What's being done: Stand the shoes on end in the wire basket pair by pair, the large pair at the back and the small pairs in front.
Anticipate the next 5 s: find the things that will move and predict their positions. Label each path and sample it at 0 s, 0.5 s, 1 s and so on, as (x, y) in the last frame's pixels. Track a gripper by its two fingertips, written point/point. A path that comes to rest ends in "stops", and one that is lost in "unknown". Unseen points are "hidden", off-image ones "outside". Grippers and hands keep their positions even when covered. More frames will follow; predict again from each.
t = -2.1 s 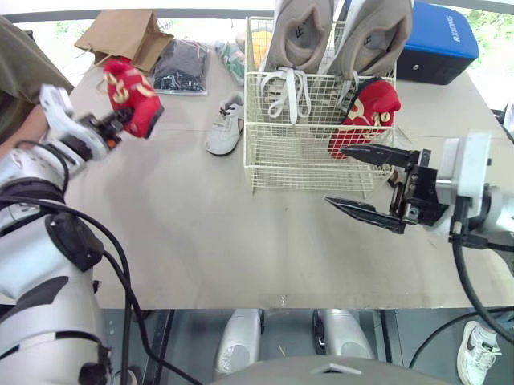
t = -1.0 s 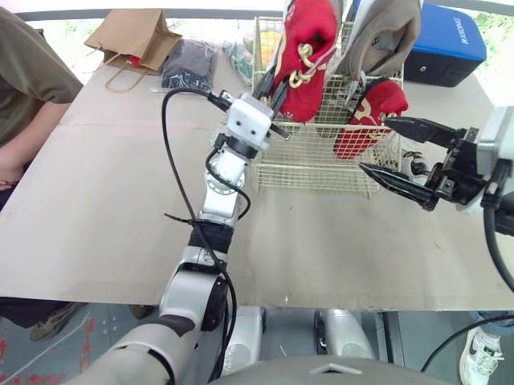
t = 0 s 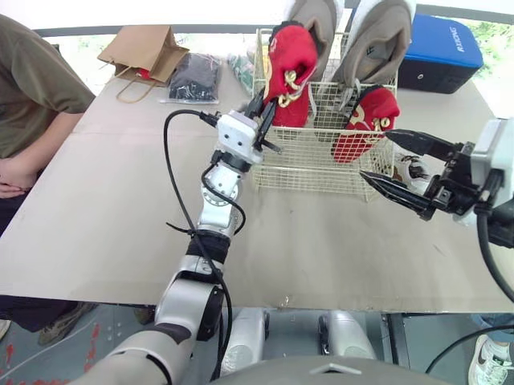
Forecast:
small red shoe with yellow laces: (291, 79) (289, 103) (300, 106) stops
small white shoe with brown logo: (410, 167) (408, 167) (408, 167) (406, 164) (404, 163) (406, 164) (402, 164) (398, 164) (412, 166) (430, 171) (410, 157)
small white shoe with brown logo: hidden (236, 135) (233, 131) (226, 128) stops
left gripper: (266, 87)/(275, 100) (268, 107)/(289, 131) (262, 95)/(284, 115) (219, 76)/(243, 84) (247, 120)/(261, 132) (275, 179)/(281, 223) (277, 178)/(285, 221) (279, 178)/(288, 220) (281, 170)/(294, 208) (308, 155)/(322, 183) (329, 133)/(344, 148)
right gripper: (384, 133)/(359, 172) (382, 131)/(357, 170) (379, 135)/(353, 173) (375, 142)/(351, 179) (442, 181)/(412, 200) (413, 163)/(387, 173) (411, 163)/(387, 174) (410, 163)/(387, 174) (423, 163)/(404, 180) (455, 164)/(449, 183) (444, 149)/(445, 162)

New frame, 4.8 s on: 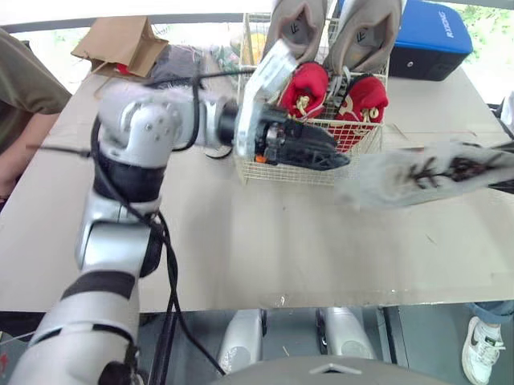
small red shoe with yellow laces: (300, 105) (305, 105) (309, 105) (312, 105) hidden hidden hidden (300, 105) (305, 104) stops
small white shoe with brown logo: (426, 175) (385, 131) (345, 87) (315, 66) (301, 82) (301, 94) (303, 95) (316, 97) (352, 104) (366, 124) (365, 135)
left gripper: (337, 144)/(351, 160) (318, 115)/(332, 130) (298, 86)/(314, 99) (288, 72)/(308, 87) (290, 81)/(318, 103) (288, 86)/(315, 106) (286, 88)/(310, 104) (283, 91)/(302, 101) (268, 137)/(284, 161) (257, 164)/(273, 198) (249, 153)/(262, 179)
right gripper: (464, 162)/(466, 175) (414, 131)/(413, 142) (364, 99)/(360, 108) (335, 78)/(329, 86) (335, 78)/(326, 88) (331, 91)/(307, 108) (326, 90)/(311, 102) (330, 81)/(326, 93) (367, 87)/(362, 97) (395, 115)/(372, 132) (394, 135)/(361, 167)

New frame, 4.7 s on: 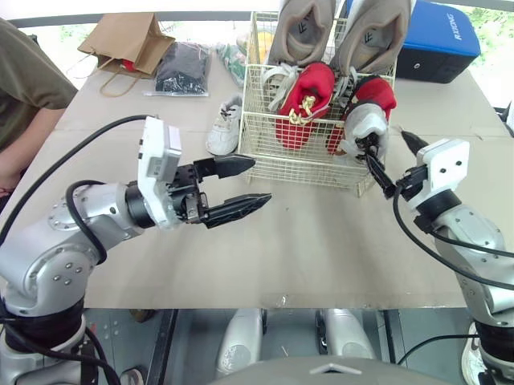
small red shoe with yellow laces: (305, 105) (310, 105) (314, 105) (306, 103) (316, 105) (308, 105) (308, 105) (308, 105) (311, 106) stops
small white shoe with brown logo: (226, 125) (231, 125) (236, 124) (227, 120) (192, 156) (211, 183) (204, 164) (197, 146) (265, 86) (292, 101) (293, 128)
left gripper: (256, 161)/(272, 195) (244, 148)/(255, 168) (233, 134)/(237, 142) (210, 133)/(214, 136) (171, 172)/(176, 173) (190, 195)/(194, 197) (188, 170)/(192, 173) (185, 146)/(189, 150) (245, 86)/(254, 95) (267, 100)/(276, 116) (262, 129)/(283, 153)
right gripper: (401, 131)/(366, 152) (390, 138)/(357, 176) (380, 145)/(347, 200) (382, 158)/(348, 211) (363, 160)/(337, 213) (356, 160)/(335, 214) (359, 167)/(337, 221) (362, 173)/(339, 227) (392, 157)/(361, 207) (411, 153)/(375, 203) (430, 165)/(392, 212)

